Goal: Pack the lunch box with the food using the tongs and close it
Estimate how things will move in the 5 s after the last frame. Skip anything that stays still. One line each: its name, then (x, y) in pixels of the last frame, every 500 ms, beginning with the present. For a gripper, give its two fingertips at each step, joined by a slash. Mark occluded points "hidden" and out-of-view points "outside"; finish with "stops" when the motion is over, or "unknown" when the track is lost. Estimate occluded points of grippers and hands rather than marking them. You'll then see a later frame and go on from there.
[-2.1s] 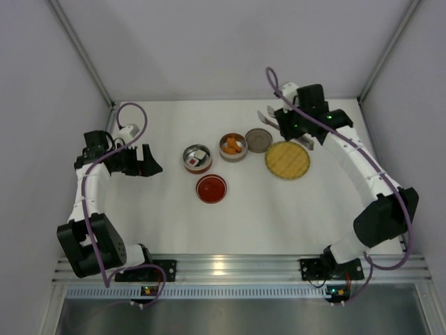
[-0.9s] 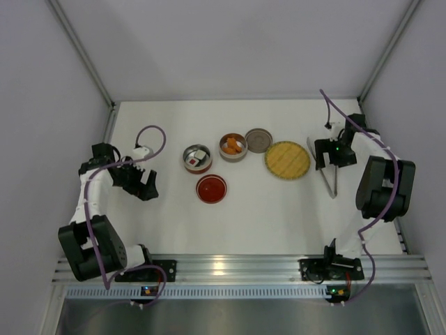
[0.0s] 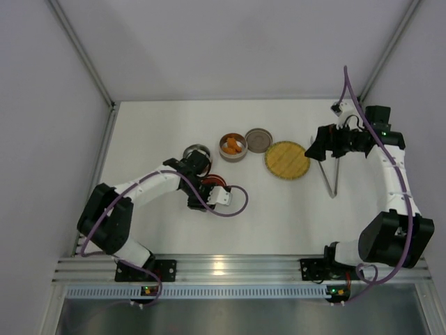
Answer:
red round lid: (213, 188) (213, 188) (219, 194) (219, 193) (234, 164) (235, 164) (239, 161) (240, 158) (240, 157) (237, 154) (240, 155)
robot's left gripper: (208, 203)/(206, 211) (214, 198)/(212, 204) (216, 208)/(215, 210) (216, 208)/(216, 210) (234, 178)/(234, 178) (232, 181)/(232, 181) (236, 177)/(236, 177) (238, 173)/(238, 173) (239, 173)/(239, 173) (234, 169)/(234, 169) (230, 166)/(231, 169)
robot's right gripper: (306, 154)/(323, 148) (304, 159)/(321, 153) (304, 160)/(320, 152) (303, 160)/(320, 152) (300, 161)/(315, 154) (271, 174)/(276, 163) (254, 155)/(253, 155) (245, 153)/(242, 157) (238, 158)/(236, 160) (237, 159)/(237, 159) (244, 152)/(244, 152)

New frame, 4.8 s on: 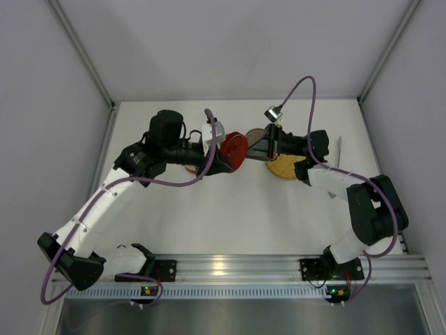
red round lid: (234, 153) (247, 158) (260, 164) (258, 150) (225, 150) (204, 154) (198, 155) (196, 156) (195, 158) stops
robot's left gripper: (233, 168)/(233, 168) (218, 155)/(228, 178) (197, 147)/(206, 166) (172, 144)/(184, 151) (157, 151)/(168, 149) (147, 152)/(156, 148) (144, 154)/(153, 149) (142, 154)/(151, 149) stops
robot's right gripper: (241, 154)/(241, 154) (243, 152)/(243, 152) (264, 162)/(265, 161) (264, 150)/(264, 149) (226, 147)/(226, 146) (204, 151)/(204, 150) (199, 152)/(199, 151) (193, 152)/(193, 152) (191, 157)/(191, 157) (189, 154)/(189, 154) (188, 154)/(189, 149)

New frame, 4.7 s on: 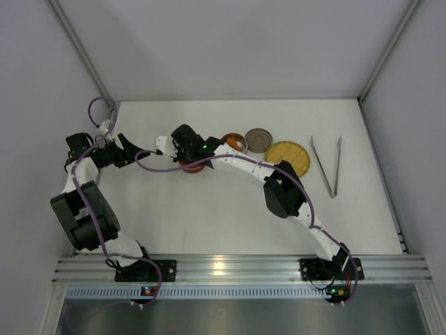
robot's left gripper: (141, 156)/(149, 152) (141, 157)/(149, 153) (142, 158)/(150, 154) (139, 148)/(150, 150) (184, 136)/(188, 148) (193, 136)/(193, 147) (197, 144)/(196, 151) (194, 149)/(194, 154) (195, 154)/(195, 155) (191, 152)/(191, 153) (185, 160)/(186, 160)
robot's right gripper: (189, 153)/(189, 152) (188, 153)/(189, 145) (189, 150)/(193, 135) (196, 150)/(207, 128) (271, 139)/(289, 125) (283, 161)/(300, 147) (282, 168)/(298, 153) (282, 168)/(298, 154) (282, 170)/(298, 156) (283, 171)/(299, 156) (284, 173)/(301, 159)

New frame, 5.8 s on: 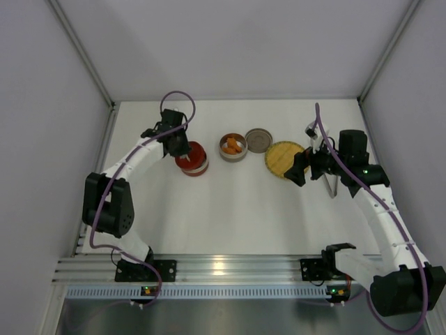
red round lid: (190, 156) (192, 157) (193, 158) (194, 158) (194, 158) (195, 157) (195, 155) (194, 157) (194, 158) (195, 159) (198, 165)
robot's left gripper: (187, 152)/(188, 152) (191, 154)/(192, 154) (191, 154)/(192, 154) (192, 154)/(193, 154) (193, 154)/(194, 154) (194, 152)/(195, 152) (192, 151)/(193, 151) (192, 153)/(193, 153) (192, 154)/(193, 154) (192, 156)/(193, 155) (200, 159)/(200, 160)

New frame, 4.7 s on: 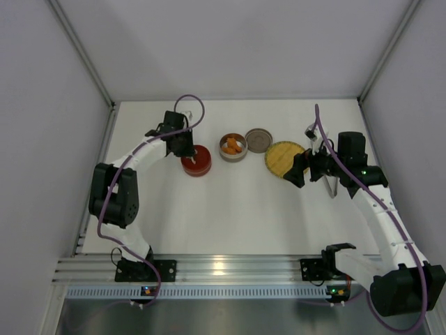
red round lid: (196, 159) (199, 176) (199, 215) (199, 225) stops
red steel lunch container: (197, 162) (200, 178) (199, 218) (200, 227) stops
robot's left gripper: (194, 155)/(195, 155) (198, 167)/(198, 168) (200, 208)/(200, 209) (201, 218)/(201, 222) (197, 217)/(196, 223) (194, 227)/(193, 231) (211, 182)/(217, 196) (200, 146)/(206, 147) (196, 151)/(200, 150) stops
robot's right gripper: (284, 175)/(302, 163) (284, 176)/(302, 163) (285, 177)/(302, 164) (285, 177)/(303, 164) (285, 176)/(303, 164) (285, 177)/(302, 164) (286, 174)/(304, 163) (269, 146)/(277, 136) (253, 149)/(257, 140) (253, 153)/(256, 144) (256, 154)/(258, 148)

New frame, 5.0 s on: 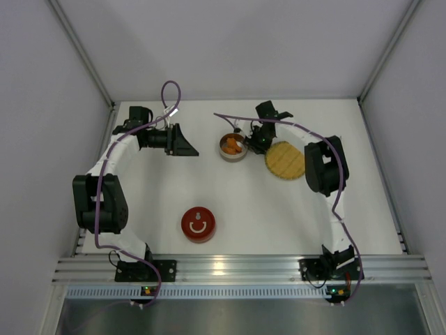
grey-brown round lid: (259, 140) (262, 128) (262, 115) (253, 121) (245, 134) (240, 136) (239, 137) (238, 132) (241, 135) (226, 140) (221, 161)
robot's left gripper: (195, 153)/(199, 153) (195, 154)/(198, 154) (190, 145)/(196, 148) (193, 133)/(201, 144) (216, 130)/(221, 141) (231, 129)/(232, 143) (234, 131)/(234, 137) (236, 134)/(236, 136) (236, 136)/(236, 137) (221, 137)/(222, 136) (219, 162)/(219, 161)
robot's right gripper: (256, 154)/(258, 148) (259, 143)/(261, 140) (259, 116)/(262, 114) (257, 131)/(257, 128) (252, 144)/(251, 140) (246, 149)/(244, 144) (245, 149)/(243, 145) (243, 145)/(242, 140) (243, 144)/(242, 136) (269, 127)/(285, 105) (247, 149)/(250, 135)

